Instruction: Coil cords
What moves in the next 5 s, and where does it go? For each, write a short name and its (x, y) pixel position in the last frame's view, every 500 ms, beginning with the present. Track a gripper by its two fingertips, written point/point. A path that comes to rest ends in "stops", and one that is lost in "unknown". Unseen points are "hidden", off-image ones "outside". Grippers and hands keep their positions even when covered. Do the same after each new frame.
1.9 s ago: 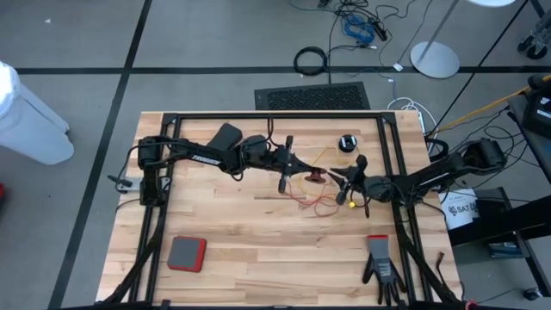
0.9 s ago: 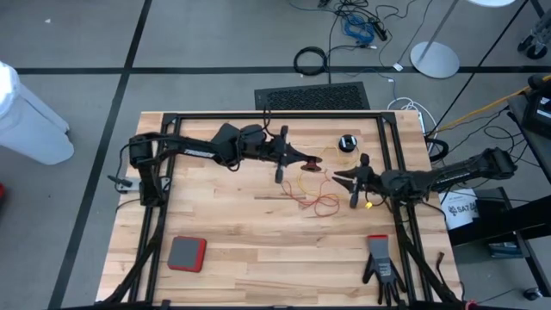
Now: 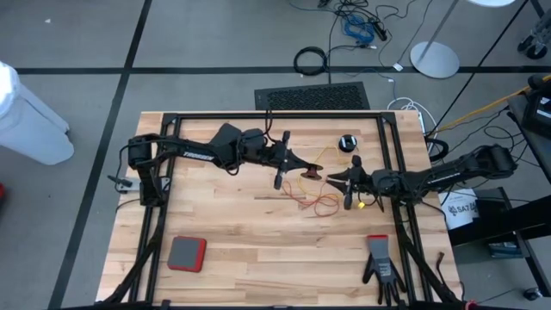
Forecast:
red wire spool: (312, 172) (312, 175) (311, 178) (308, 181) (305, 175) (301, 169) (299, 164) (302, 165) (303, 163) (301, 161) (303, 158)
robot's left gripper: (309, 165)/(309, 165) (309, 167)/(309, 167) (309, 170)/(309, 170) (305, 177)/(305, 177) (298, 172)/(298, 172) (297, 165)/(297, 165) (297, 159)/(297, 159) (300, 163)/(300, 163) (302, 160)/(302, 160) (298, 157)/(298, 157) (302, 153)/(302, 153)
robot's right gripper: (326, 180)/(327, 176) (324, 178)/(325, 174) (323, 174)/(324, 171) (320, 170)/(320, 170) (313, 168)/(313, 168) (318, 164)/(318, 164) (318, 169)/(318, 169) (320, 172)/(320, 172) (323, 176)/(323, 176) (323, 175)/(323, 175) (310, 170)/(310, 170)

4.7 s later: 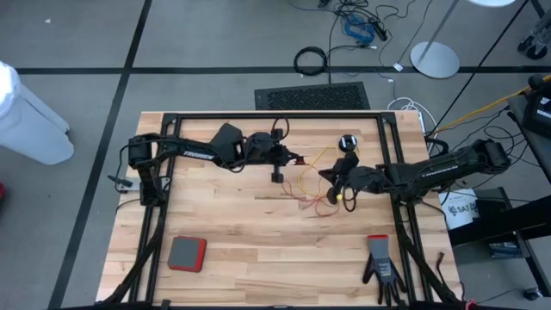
red wire spool: (300, 161) (306, 155) (310, 150) (313, 150) (311, 158) (297, 168) (286, 177) (282, 175) (279, 176) (276, 184) (279, 181)
robot's left gripper: (298, 156)/(298, 156) (303, 150)/(303, 150) (304, 145)/(304, 145) (308, 145)/(308, 145) (308, 153)/(308, 153) (296, 162)/(296, 162) (285, 171)/(285, 171) (282, 169)/(282, 169) (279, 169)/(279, 169) (273, 177)/(272, 177) (280, 190)/(280, 191)
robot's right gripper: (319, 172)/(319, 172) (304, 168)/(304, 168) (301, 161)/(301, 161) (304, 157)/(304, 157) (305, 165)/(306, 163) (299, 179)/(301, 176) (299, 191)/(300, 188) (302, 198)/(302, 197) (303, 200)/(303, 199) (304, 195)/(304, 195) (305, 188)/(305, 188)

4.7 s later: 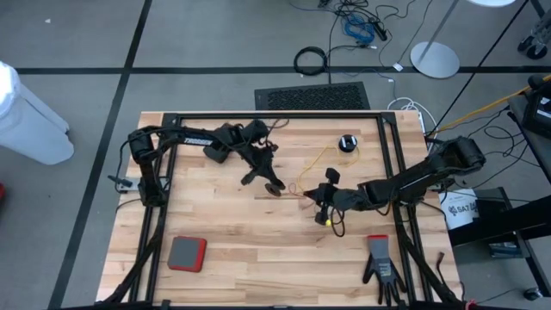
red wire spool: (275, 188) (282, 176) (290, 164) (297, 152) (307, 146) (309, 143) (313, 142) (305, 152) (296, 161) (288, 169) (287, 171)
robot's left gripper: (276, 181)/(276, 181) (281, 188)/(281, 188) (291, 165)/(291, 165) (295, 147)/(295, 147) (303, 142)/(303, 142) (304, 139)/(304, 139) (306, 139)/(307, 139) (307, 152)/(307, 152) (291, 161)/(291, 161) (284, 160)/(284, 160) (283, 165)/(283, 165)
robot's right gripper: (304, 193)/(304, 193) (305, 188)/(305, 188) (302, 183)/(302, 183) (299, 177)/(299, 177) (297, 165)/(297, 165) (297, 160)/(297, 160) (299, 158)/(299, 158) (306, 162)/(306, 162) (305, 167)/(305, 167) (309, 179)/(309, 177) (304, 192)/(305, 188)

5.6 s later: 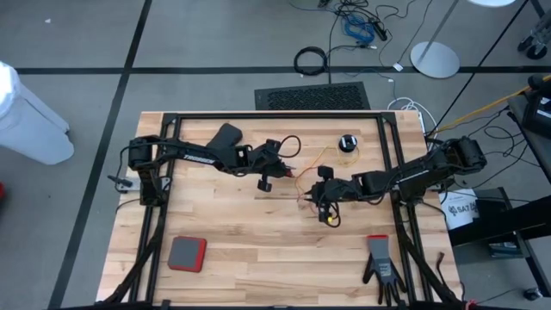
red wire: (316, 197) (316, 197) (316, 197) (322, 218) (337, 224) (346, 225) (340, 229) stops
robot's right gripper: (305, 198)/(306, 194) (305, 194)/(305, 190) (307, 194)/(307, 193) (339, 247)/(339, 247) (387, 266)/(387, 266) (412, 272)/(412, 271) (401, 262)/(401, 261) (345, 224)/(347, 218) (331, 222)/(332, 215) (328, 220)/(329, 214) (325, 222)/(327, 216)

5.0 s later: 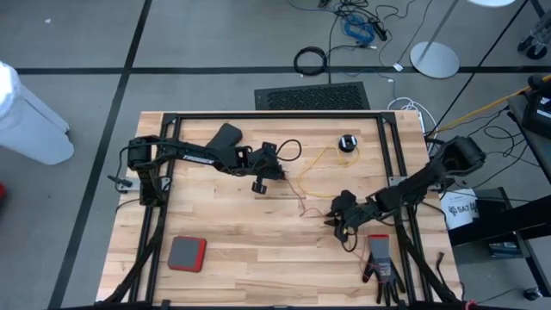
red wire spool: (280, 175) (280, 175) (281, 175) (281, 176) (280, 176) (280, 176) (280, 176) (281, 166) (277, 158) (274, 161) (271, 166)
red wire: (338, 230) (337, 231) (330, 234) (339, 228) (339, 234) (337, 242) (332, 235) (329, 230) (326, 225) stops
robot's left gripper: (276, 170)/(276, 170) (276, 170)/(276, 170) (276, 170)/(276, 170) (276, 171)/(276, 171) (276, 171)/(276, 171) (276, 170)/(276, 170) (276, 169)/(276, 169) (278, 160)/(278, 160) (273, 150)/(273, 150) (269, 155)/(269, 155) (267, 158)/(267, 158)
robot's right gripper: (325, 222)/(327, 216) (319, 222)/(319, 222) (325, 234)/(325, 234) (356, 232)/(356, 232) (363, 231)/(363, 231) (358, 273)/(358, 269) (325, 238)/(326, 234) (310, 203)/(312, 199) (292, 192)/(293, 189) (283, 187)/(285, 183) (283, 186)/(283, 185)

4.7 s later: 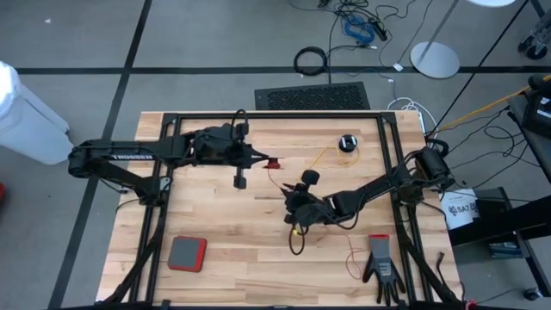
red wire spool: (273, 163) (270, 169) (262, 179) (277, 168) (292, 157) (300, 146) (302, 163) (292, 163) (282, 164) stops
robot's left gripper: (268, 156)/(268, 156) (266, 162)/(266, 162) (258, 171)/(258, 171) (266, 171)/(266, 171) (285, 152)/(285, 152) (293, 144)/(293, 144) (298, 160)/(298, 160) (283, 167)/(283, 167) (276, 158)/(276, 158) stops
robot's right gripper: (283, 187)/(284, 184) (287, 184)/(287, 183) (295, 173)/(295, 173) (289, 176)/(289, 176) (285, 173)/(285, 173) (292, 163)/(292, 163) (297, 164)/(297, 164) (301, 164)/(301, 164) (302, 161)/(302, 160) (296, 175)/(297, 172) (285, 187)/(288, 181)

